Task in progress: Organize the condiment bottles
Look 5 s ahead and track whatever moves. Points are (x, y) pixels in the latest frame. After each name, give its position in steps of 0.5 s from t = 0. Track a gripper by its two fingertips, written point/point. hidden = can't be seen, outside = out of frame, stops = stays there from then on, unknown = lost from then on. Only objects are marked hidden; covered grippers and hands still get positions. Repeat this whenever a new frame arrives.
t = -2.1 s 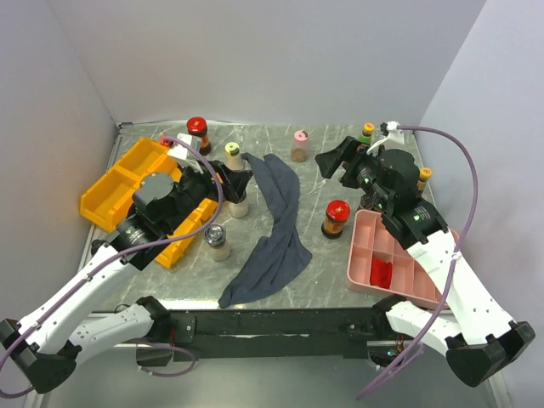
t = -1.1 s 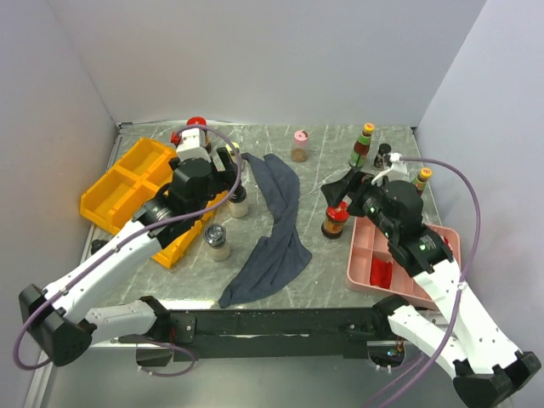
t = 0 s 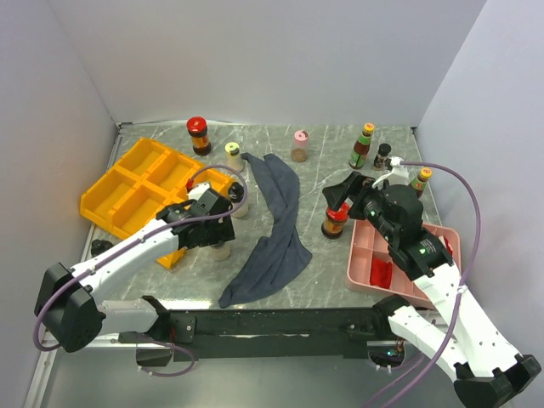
grey-lidded glass shaker: (217, 242) (214, 240) (209, 229) (178, 172) (150, 144) (139, 141) (141, 146) (142, 150) hidden hidden (142, 150)
robot's left gripper: (199, 242)/(227, 236) (205, 241)/(225, 237) (198, 228)/(220, 224) (180, 176)/(202, 169) (135, 132)/(151, 119) (128, 139)/(143, 127) (134, 152)/(149, 141) (130, 151)/(152, 135) (125, 154)/(146, 133) (166, 202)/(192, 186) (139, 226)/(150, 197)

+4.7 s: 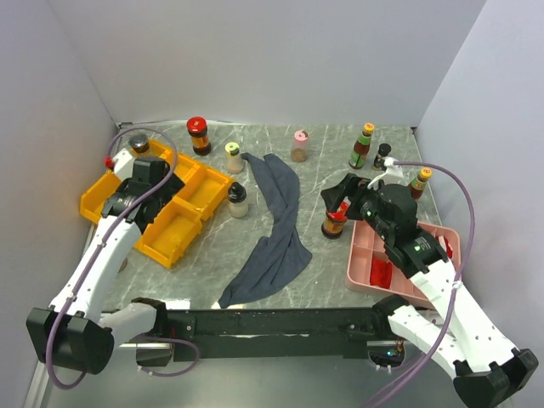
black-capped brown spice bottle: (108, 256) (108, 256) (108, 256) (108, 256) (108, 256) hidden (100, 236) (98, 221) (101, 197) (105, 181) (110, 178)
robot's left gripper: (151, 205)/(174, 184) (131, 230)/(135, 199) (109, 245)/(106, 214) (101, 254)/(89, 224) (100, 264)/(88, 237) (105, 262)/(97, 243) (104, 261)/(97, 245) (89, 231)/(88, 212) (85, 199)/(91, 182) (91, 178)/(104, 163) (97, 174)/(112, 162)

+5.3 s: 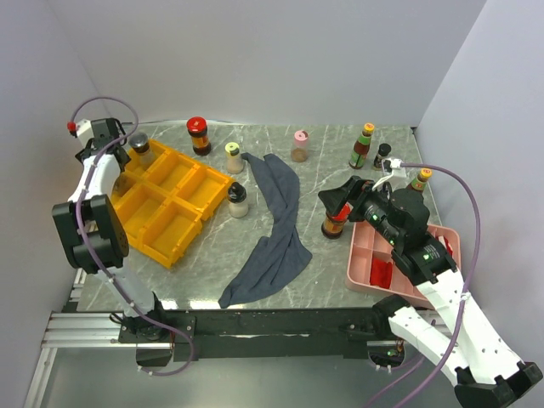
black-capped white powder bottle: (238, 200) (238, 200) (238, 200) (238, 200) (238, 200) (238, 200) (238, 200) (238, 200) (238, 200) (239, 200) (207, 179)
robot's left gripper: (101, 176)/(116, 164) (107, 183)/(121, 172) (102, 183)/(124, 165) (126, 151)/(153, 133) (194, 169)/(223, 163) (226, 174)/(255, 175) (222, 180)/(250, 181) (223, 189)/(251, 190) (230, 192)/(246, 193) (229, 195)/(246, 195) (214, 166)/(233, 163)
robot's right gripper: (320, 192)/(344, 194) (321, 192)/(345, 193) (322, 191)/(346, 193) (323, 193)/(348, 195) (323, 196)/(349, 199) (318, 202)/(343, 204) (321, 199)/(347, 203) (327, 197)/(352, 202) stops

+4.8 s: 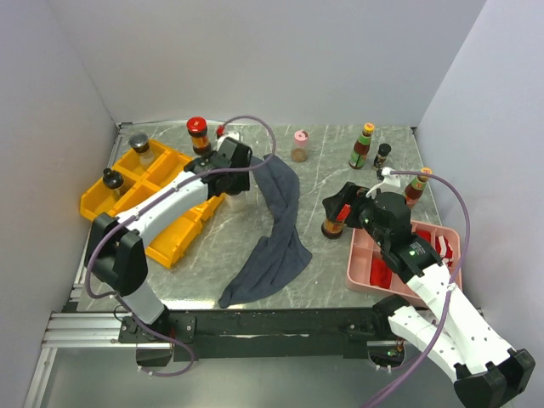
black-capped white powder bottle: (235, 192) (174, 165) hidden (85, 184) (92, 193) (99, 197) (102, 200) (102, 200) hidden (102, 200) (102, 200)
robot's left gripper: (224, 185)/(243, 184) (182, 159)/(200, 151) (101, 178)/(113, 161) (64, 189)/(73, 171) (79, 195)/(89, 179) (84, 197)/(95, 182) (92, 203)/(103, 189) (82, 202)/(100, 178) (99, 165)/(122, 142) (189, 169)/(216, 162) (213, 190)/(241, 192)

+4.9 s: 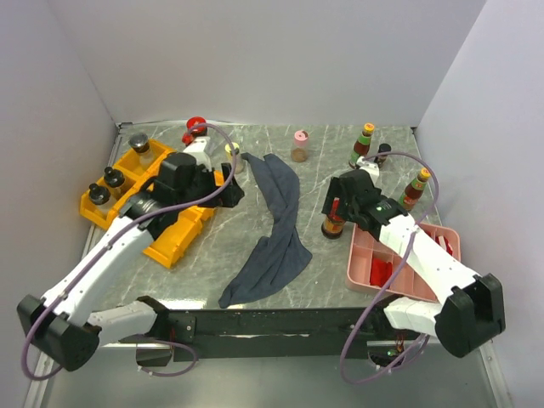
red-lidded sauce jar: (336, 218) (336, 218) (322, 212) (283, 207) (258, 214) (253, 216) stops
robot's left gripper: (214, 191)/(242, 192) (191, 193)/(221, 194) (156, 188)/(189, 183) (145, 189)/(178, 181) (142, 191)/(174, 181) (143, 191)/(175, 181) (155, 188)/(188, 180) (210, 183)/(241, 182) (235, 195)/(263, 199) (242, 205)/(268, 210) (243, 209)/(264, 213)
robot's right gripper: (328, 206)/(356, 213) (327, 207)/(349, 211) (314, 204)/(336, 205) (274, 189)/(296, 187) (243, 206)/(264, 201) (239, 206)/(265, 200) (259, 201)/(289, 195) (306, 207)/(337, 205) (311, 202)/(343, 202) stops

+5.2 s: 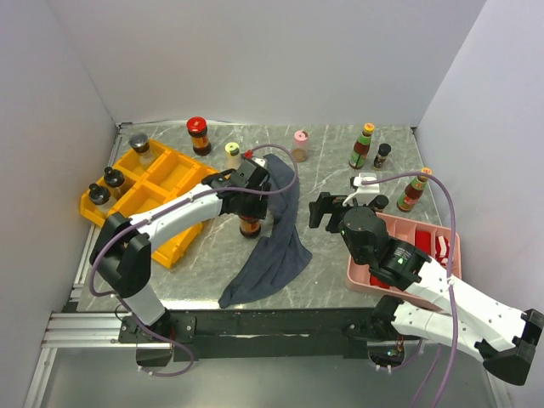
red-lidded sauce jar: (250, 218) (241, 162) (180, 145) (165, 158) (165, 167) (167, 172) stops
robot's left gripper: (241, 210)/(262, 214) (227, 156)/(250, 157) (155, 136)/(177, 129) (152, 153)/(172, 146) (153, 165)/(172, 157) (157, 171)/(175, 163) (156, 172)/(174, 164) (150, 175)/(173, 164) (148, 147)/(175, 136) (169, 128)/(194, 122) (181, 124)/(206, 122)

